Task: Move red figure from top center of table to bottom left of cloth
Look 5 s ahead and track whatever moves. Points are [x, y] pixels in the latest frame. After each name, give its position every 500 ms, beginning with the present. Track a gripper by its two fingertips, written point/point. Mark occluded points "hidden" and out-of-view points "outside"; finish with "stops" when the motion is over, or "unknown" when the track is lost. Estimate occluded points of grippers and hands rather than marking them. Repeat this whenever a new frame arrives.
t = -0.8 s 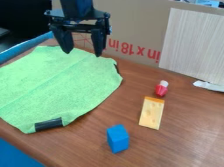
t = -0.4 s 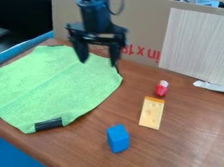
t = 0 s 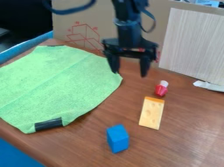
red and white figure: [162, 89] [162, 89] [160, 89] [155, 88] [147, 88] [128, 77] [86, 69] [58, 57] [42, 49] [43, 48] [42, 58]
black robot gripper: [115, 73]/[143, 77] [138, 78]/[166, 82] [150, 84]/[175, 88] [146, 90]/[164, 94] [139, 94]/[155, 97] [120, 85]/[136, 87] [78, 76]/[94, 77] [51, 65]/[66, 64] [35, 58]/[50, 56] [37, 57]/[52, 54] [36, 66]/[51, 64]

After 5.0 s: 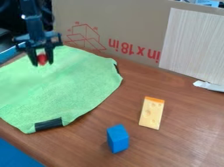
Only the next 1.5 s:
red and white figure: [42, 58] [44, 78] [45, 93] [45, 99]
black robot gripper: [36, 66]/[51, 64] [36, 86]/[52, 86] [34, 97]/[53, 98] [30, 94]/[56, 94]

